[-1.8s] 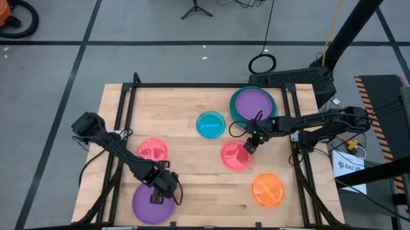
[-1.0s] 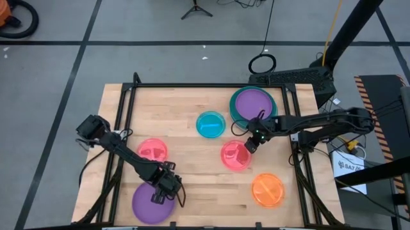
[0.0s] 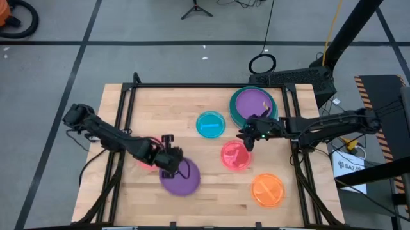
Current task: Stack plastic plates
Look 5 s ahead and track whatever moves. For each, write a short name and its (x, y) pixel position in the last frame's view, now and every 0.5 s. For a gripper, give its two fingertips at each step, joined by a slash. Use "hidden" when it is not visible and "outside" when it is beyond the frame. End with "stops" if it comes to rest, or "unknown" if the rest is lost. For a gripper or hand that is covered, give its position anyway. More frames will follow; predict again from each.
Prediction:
purple plastic plate: (179, 176) (192, 155) (201, 140) (202, 139) (209, 136) (235, 117) (243, 108) (250, 100) (251, 102) stops
robot's left gripper: (179, 155)/(179, 156) (187, 133)/(187, 133) (186, 125)/(186, 126) (189, 125)/(189, 125) (191, 120)/(194, 126) (207, 123)/(208, 130) (207, 114)/(207, 121) (200, 109)/(201, 116) (198, 112)/(199, 118) (196, 120)/(197, 126) (191, 125)/(192, 131)
robot's right gripper: (237, 133)/(239, 130) (221, 136)/(223, 131) (214, 134)/(216, 129) (213, 129)/(214, 128) (219, 125)/(220, 124) (247, 104)/(247, 104) (253, 94)/(253, 93) (260, 92)/(261, 92) (262, 93)/(264, 93) (266, 95)/(271, 95) (258, 96)/(262, 95)

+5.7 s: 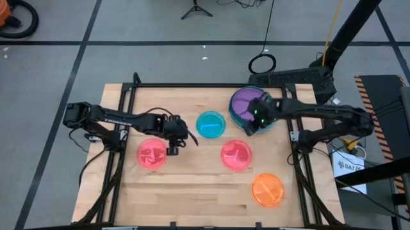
translucent pink plate: (236, 155) (236, 155) (235, 155) (234, 156) (232, 156) (231, 156) (222, 140) (225, 111) (236, 107) (247, 104) (249, 103)
robot's left gripper: (183, 135)/(183, 141) (183, 134)/(182, 140) (185, 128)/(184, 134) (184, 122)/(184, 128) stops
robot's right gripper: (248, 127)/(252, 124) (248, 144)/(252, 141) (246, 149)/(250, 146) (242, 149)/(245, 147) (242, 148)/(242, 148) (241, 145)/(241, 145) (234, 129)/(235, 129) (240, 101)/(240, 101) (262, 93)/(262, 93) stops

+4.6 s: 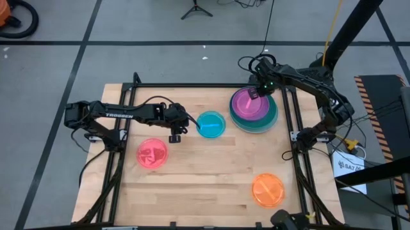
robot's left gripper: (184, 122)/(184, 128) (186, 121)/(186, 128) (202, 118)/(202, 125) (208, 112)/(210, 117) (204, 110)/(206, 115) (203, 113)/(205, 118) (203, 115)/(204, 117) (203, 116)/(204, 117) (203, 113)/(203, 114) (206, 115)/(206, 116) (201, 125)/(201, 126)
robot's right gripper: (259, 93)/(261, 93) (256, 93)/(260, 91) (248, 105)/(252, 102) (252, 108)/(254, 104) (252, 108)/(254, 103) (252, 108)/(254, 103) (252, 108)/(254, 103) (252, 108)/(254, 103) (251, 107)/(254, 103) (241, 109)/(244, 104) (227, 114)/(230, 111)

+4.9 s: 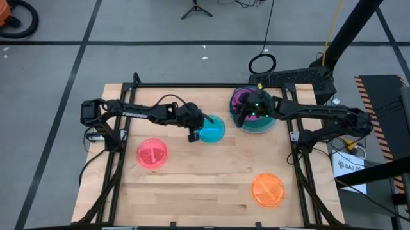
robot's left gripper: (203, 124)/(203, 125) (199, 126)/(199, 127) (198, 128)/(198, 129) (198, 129)/(198, 130) (197, 130)/(197, 131) (197, 129)/(197, 130) (193, 127)/(193, 128) (191, 123)/(191, 124) stops
robot's right gripper: (230, 109)/(233, 106) (224, 129)/(227, 127) (223, 132)/(227, 131) (220, 130)/(224, 130) (222, 131)/(227, 131) (220, 131)/(225, 130) (221, 133)/(225, 132) (221, 134)/(225, 133) (217, 131)/(221, 131) stops

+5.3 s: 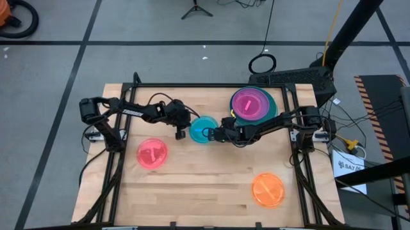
robot's left gripper: (191, 125)/(191, 126) (191, 125)/(191, 126) (193, 124)/(193, 125) (195, 122)/(196, 123) (195, 115)/(196, 116) (189, 106)/(189, 107) (191, 125)/(191, 126) (192, 128)/(192, 130) (197, 129)/(197, 130) stops
robot's right gripper: (213, 129)/(216, 129) (214, 129)/(215, 129) (214, 129)/(215, 129) (213, 130)/(214, 129) (212, 125)/(213, 124) (224, 116)/(224, 115) (220, 131)/(220, 131) (220, 138)/(223, 137) (221, 135)/(225, 134) (221, 139)/(224, 134) (217, 144)/(218, 138)

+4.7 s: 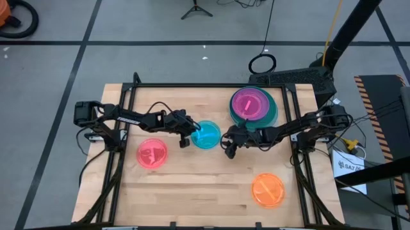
translucent blue plate: (206, 135) (206, 135) (206, 135) (206, 135) (206, 134) (207, 133) (209, 131) (211, 130) (213, 123) (225, 115) (239, 107)
robot's right gripper: (220, 141)/(223, 136) (212, 146)/(213, 139) (215, 148)/(214, 141) (215, 148)/(214, 142) (215, 145)/(214, 140) (215, 144)/(214, 142) (214, 142)/(214, 142) (216, 141)/(216, 141) (217, 135)/(217, 135) (232, 123)/(232, 123) (245, 114)/(245, 114)

